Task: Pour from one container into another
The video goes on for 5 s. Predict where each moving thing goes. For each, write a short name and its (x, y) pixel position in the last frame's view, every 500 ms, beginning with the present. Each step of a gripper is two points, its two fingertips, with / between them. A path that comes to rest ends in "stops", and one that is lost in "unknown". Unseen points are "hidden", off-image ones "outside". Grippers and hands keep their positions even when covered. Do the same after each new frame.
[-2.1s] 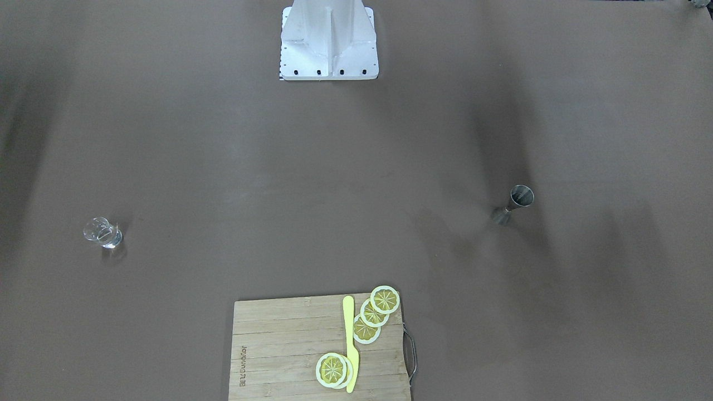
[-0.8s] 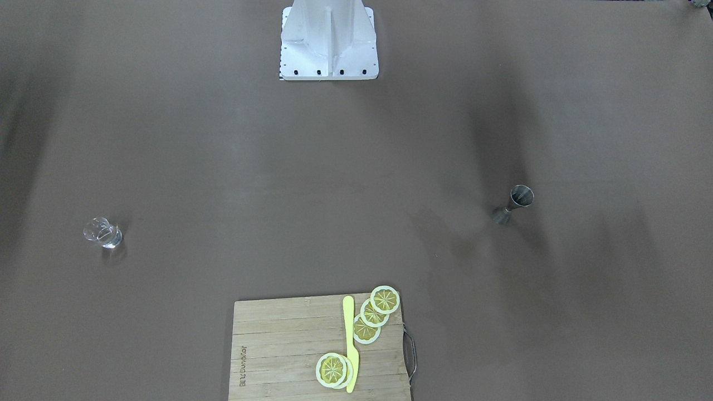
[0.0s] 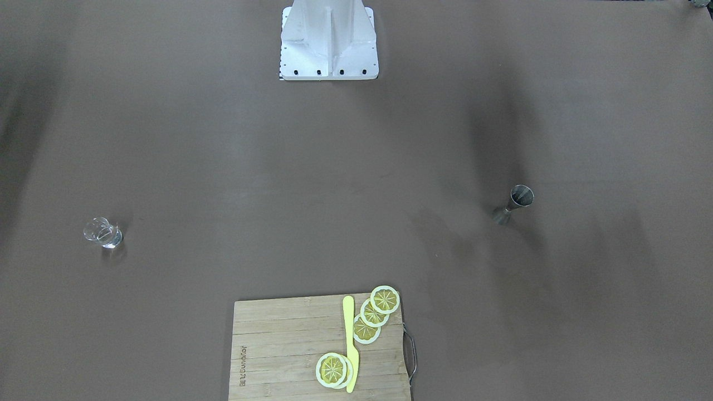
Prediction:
robot's left gripper: outside outside (709, 109)/(675, 116) (647, 101)/(614, 111) (580, 99)/(548, 112) (561, 99)/(529, 112) (558, 106)/(525, 117) (546, 119)/(514, 130) (531, 132)/(497, 142) (516, 142)/(482, 152) (518, 158)/(483, 169)
robot's right gripper: outside outside outside outside outside (16, 160)/outside (40, 174)/outside (54, 187)/(15, 215) (68, 190)/(32, 221) (81, 204)/(47, 236) (83, 207)/(49, 239)

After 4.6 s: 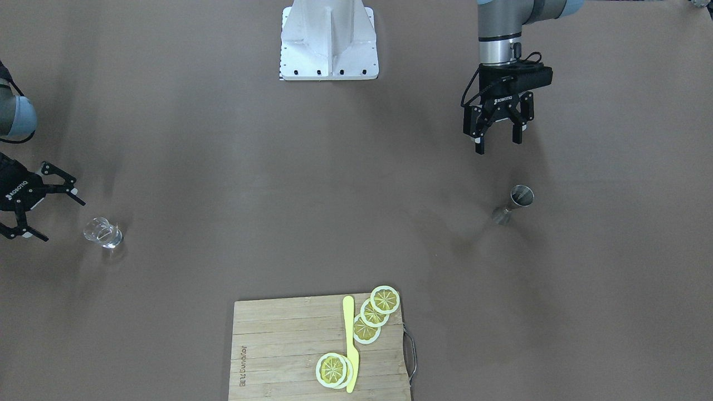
robot's left gripper: (516, 145)/(482, 155) (517, 162)/(482, 173) (516, 176)/(482, 187) (523, 185)/(489, 198) (521, 192)/(490, 205) (529, 196)/(497, 210) (531, 199)/(500, 213) (532, 202)/(501, 216) (528, 206)/(498, 220) (527, 210)/(502, 221) (523, 214)/(509, 221)
robot's right gripper: (82, 205)/(48, 237) (84, 207)/(49, 239) (84, 206)/(50, 238) (84, 205)/(50, 238) (81, 196)/(48, 229) (78, 194)/(45, 226) (79, 193)/(46, 226) (83, 194)/(50, 228) (85, 207)/(49, 241) (93, 207)/(58, 241) (104, 206)/(71, 239)

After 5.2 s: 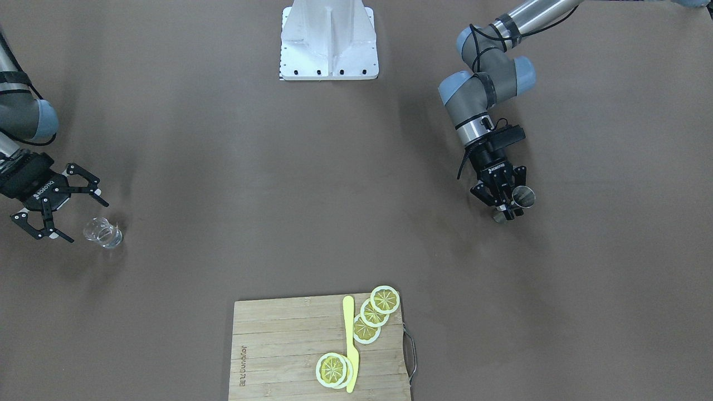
steel jigger: (515, 205) (520, 210) (511, 211) (470, 207) (438, 203) (406, 196) (384, 188) (380, 180) (376, 173) (373, 166) (371, 158)
small clear glass cup: (104, 233) (104, 233) (104, 233) (104, 233) (104, 233) (104, 232) (104, 230) (104, 226) (104, 222) stops
robot's left gripper: (521, 217)/(513, 221) (536, 226)/(528, 229) (519, 229)/(510, 232) (473, 227)/(462, 227) (448, 224)/(437, 223) (402, 215)/(392, 213) (371, 209)/(361, 205) (358, 204)/(350, 198) (360, 196)/(352, 190) (368, 185)/(362, 178) (362, 178)/(356, 171)
robot's right gripper: (106, 207)/(73, 240) (111, 208)/(80, 240) (118, 211)/(87, 242) (123, 215)/(92, 247) (126, 220)/(96, 252) (123, 222)/(96, 250) (121, 226)/(102, 247) (117, 229)/(100, 247) (111, 227)/(93, 246) (125, 214)/(109, 235) (126, 215)/(109, 237)

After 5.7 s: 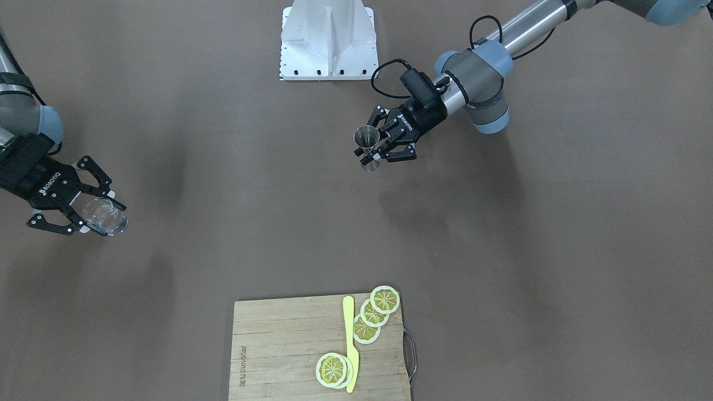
steel jigger: (369, 147) (364, 149) (356, 150) (348, 152) (342, 152) (340, 149) (339, 150) (339, 150) (336, 150) stops
small clear glass cup: (105, 217) (96, 213) (102, 201) (110, 189) (125, 174) (150, 159) (178, 153) (205, 147) (224, 153) (239, 161) (254, 158)
robot's left gripper: (360, 164)/(355, 157) (356, 165)/(352, 158) (348, 171)/(343, 164) (341, 176)/(336, 169) (335, 168)/(331, 161) (333, 167)/(329, 160) (333, 168)/(329, 161) (333, 168)/(328, 161) (333, 168)/(328, 160) (326, 168)/(322, 161) (325, 169)/(321, 162)
robot's right gripper: (124, 211)/(108, 233) (116, 208)/(99, 231) (118, 200)/(103, 223) (125, 182)/(112, 206) (142, 169)/(130, 192) (167, 148)/(159, 170) (197, 130)/(195, 150) (218, 133)/(218, 153) (232, 150)/(232, 172) (248, 154)/(249, 176) (260, 150)/(262, 173)

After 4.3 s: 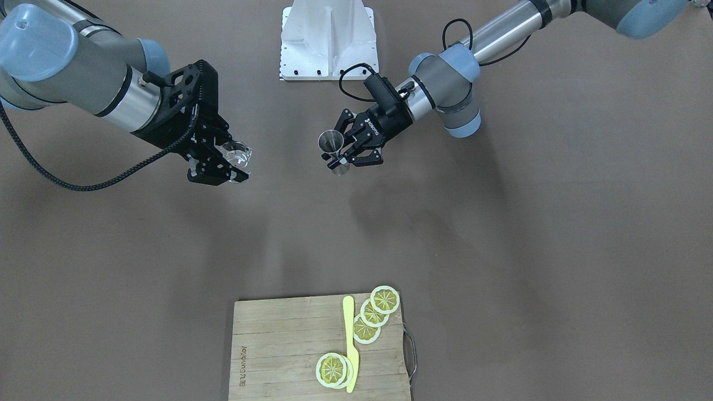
small clear glass cup: (234, 162) (249, 159) (264, 156) (280, 154) (284, 147) (287, 140) stops
robot's right gripper: (243, 155)/(244, 177) (256, 152)/(258, 174) (268, 150)/(270, 173) (284, 150)/(285, 172) (298, 144)/(300, 166) (291, 129)/(294, 149) stops

